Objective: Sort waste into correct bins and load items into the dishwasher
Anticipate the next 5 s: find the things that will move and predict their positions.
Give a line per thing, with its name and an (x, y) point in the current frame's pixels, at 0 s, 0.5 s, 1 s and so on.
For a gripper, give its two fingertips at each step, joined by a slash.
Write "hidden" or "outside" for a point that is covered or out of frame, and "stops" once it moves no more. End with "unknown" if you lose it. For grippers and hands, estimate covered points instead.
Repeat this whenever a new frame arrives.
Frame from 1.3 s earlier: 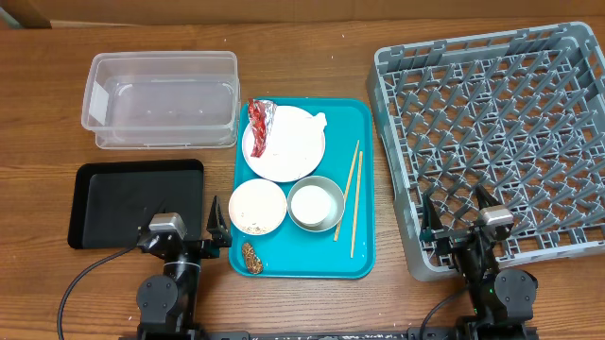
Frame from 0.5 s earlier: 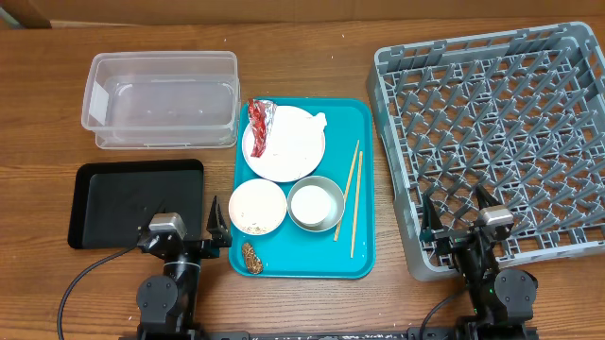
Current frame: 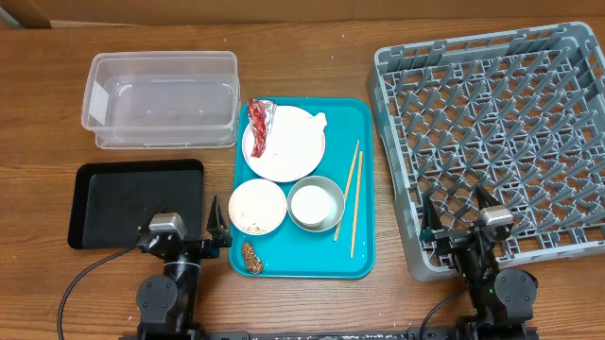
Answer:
red foil wrapper: (260, 126) (260, 126) (260, 126) (260, 126) (260, 126) (260, 126) hidden hidden hidden hidden (194, 106)
robot's left gripper: (168, 202)/(215, 197) (168, 202)/(215, 197) (166, 198)/(215, 193) (170, 132)/(221, 130) (184, 90)/(235, 90) (247, 86)/(293, 95) (255, 115)/(295, 124) (260, 131)/(279, 135) (269, 127)/(269, 127) (226, 71)/(226, 71) (205, 78)/(231, 73)
robot's right gripper: (426, 196)/(476, 187) (426, 196)/(476, 187) (437, 188)/(485, 184) (440, 160)/(490, 164) (437, 148)/(487, 152) stops

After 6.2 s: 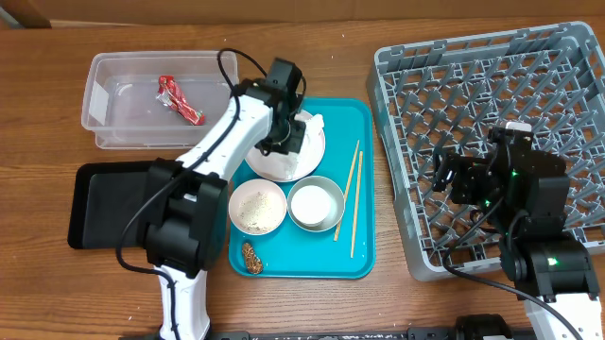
red foil wrapper: (180, 100) (172, 102) (164, 103) (159, 104) (159, 104) (158, 104) (157, 104) (154, 100) stops
crumpled white napkin: (285, 158) (247, 144) (209, 130) (186, 122) stops
crumpled white napkin: (303, 129) (303, 129) (303, 129) (302, 137) (289, 143) (246, 127) (176, 106) (185, 111) stops
white cup: (312, 205) (312, 205) (312, 205) (312, 205) (312, 205) (312, 205) (312, 205) (312, 205) (314, 206) (315, 200) (311, 186)
robot's left gripper: (286, 146)/(286, 146) (205, 70)/(205, 70) (209, 78)/(233, 74) (289, 116)/(312, 120) (302, 141)/(302, 141) (238, 76)/(238, 76) (156, 77)/(179, 73) (241, 118)/(269, 121) (290, 196)/(313, 206) (292, 195)/(300, 199) (297, 198)/(298, 198)

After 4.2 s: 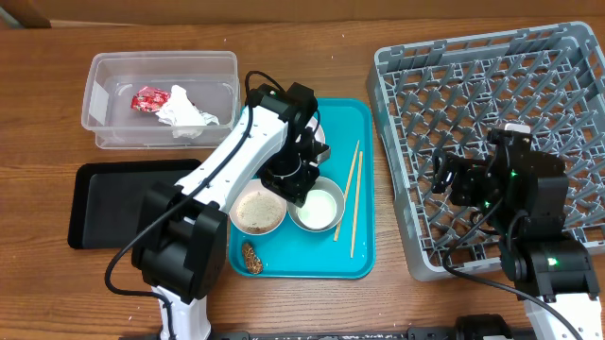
white cup: (317, 208) (313, 194) (309, 179) (335, 105) (346, 82) (356, 100) (362, 111) (366, 117) (377, 123) stops
robot's left gripper: (293, 201)/(302, 205) (292, 201)/(298, 203) (294, 181)/(294, 182) (314, 74)/(314, 74) (328, 85)/(328, 85) (335, 103)/(335, 103) (344, 116)/(344, 116) (344, 116)/(344, 116) (361, 124)/(361, 124) (357, 127)/(360, 126) (291, 113)/(306, 110)
robot's right gripper: (435, 155)/(485, 159) (435, 155)/(485, 159) (437, 154)/(488, 159) (417, 117)/(461, 120) (366, 133)/(385, 104) (366, 127)/(386, 92) (366, 129)/(383, 94) (367, 141)/(377, 104) (369, 140)/(375, 110) (368, 139)/(375, 113) (368, 131)/(379, 114)

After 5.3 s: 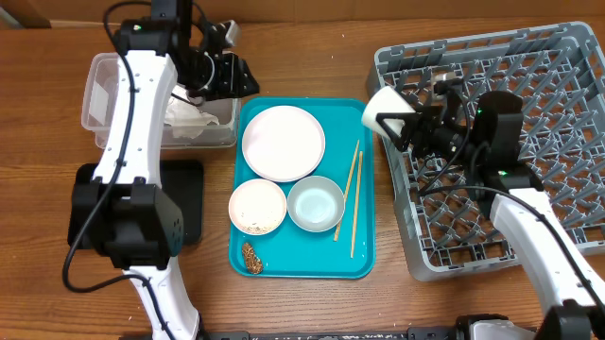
white cup: (389, 112) (498, 147) (592, 178) (576, 186) (567, 191) (569, 189) (570, 188) (570, 188) (570, 188) hidden hidden
grey bowl: (316, 203) (316, 203) (316, 203) (316, 203) (316, 203) (316, 203) (316, 203) (316, 203) (325, 194) (398, 128) (470, 61)
robot's left gripper: (239, 90)/(256, 88) (185, 77)/(206, 74) (178, 77)/(201, 74) (177, 77)/(203, 74) (174, 80)/(206, 75) (172, 82)/(208, 77) (171, 87)/(210, 82) stops
robot's right gripper: (382, 117)/(401, 113) (511, 105)/(541, 120) (592, 169)/outside (567, 181)/(588, 206) (553, 170)/(585, 210) (516, 129)/(550, 158) (356, 145)/(396, 138) (323, 183)/(357, 177) (333, 195)/(344, 193) (353, 184)/(353, 184) (459, 85)/(459, 85)

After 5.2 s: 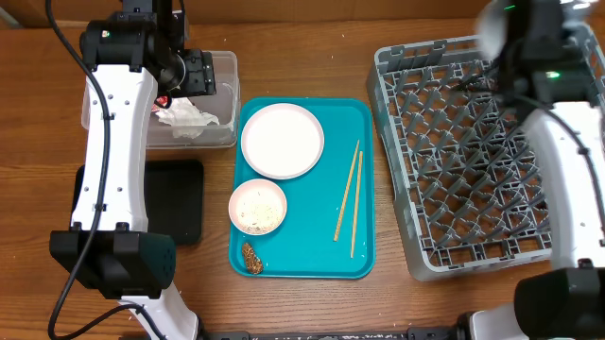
grey bowl: (504, 30) (559, 34) (579, 55) (557, 70) (538, 85) (525, 90) (520, 90) stops
pale pink bowl: (257, 206) (257, 206) (257, 206) (257, 206) (257, 206) (257, 206) (257, 206) (257, 206) (257, 206) (256, 199) (255, 187)
rice: (256, 211) (256, 211) (256, 211) (256, 211) (256, 211) (256, 211) (256, 211) (256, 211) (256, 211) (256, 205) (254, 192)
robot's left gripper: (171, 89)/(210, 83) (172, 89)/(211, 84) (175, 88)/(214, 83) (175, 87)/(214, 81) (174, 87)/(215, 81) (188, 97)/(228, 92) (249, 162)/(286, 168) (261, 199)/(294, 209) (278, 205)/(296, 210) (285, 210)/(286, 210) (283, 200)/(283, 200)
robot's right gripper: (551, 49)/(552, 49) outside (597, 103)/(598, 103) (564, 113)/(567, 114) (530, 90)/(560, 106) (502, 101)/(548, 129) (494, 103)/(541, 129) stops

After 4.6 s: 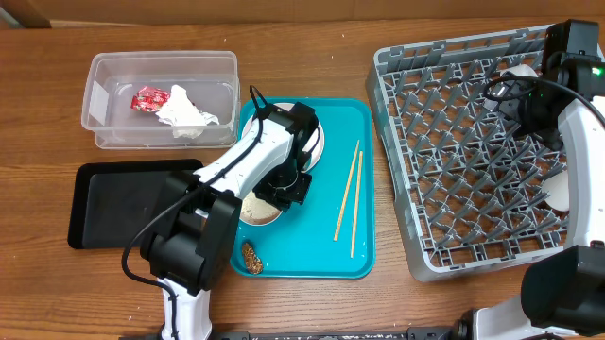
pale pink bowl: (256, 197) (254, 184) (195, 161) (178, 172) (174, 169) (165, 168) (157, 164) (161, 161) (196, 168) (257, 177) (294, 182)
rice: (256, 203) (253, 190) (194, 167) (172, 186) (166, 207) stops
robot's left gripper: (284, 210)/(285, 211) (280, 193)/(280, 193) (221, 156)/(221, 155) (186, 163)/(187, 163) (181, 167)/(181, 167) (159, 166)/(159, 166) (156, 161)/(156, 161) (155, 158)/(154, 158) (203, 157)/(203, 157) (315, 183)/(316, 183) (310, 192)/(313, 195)

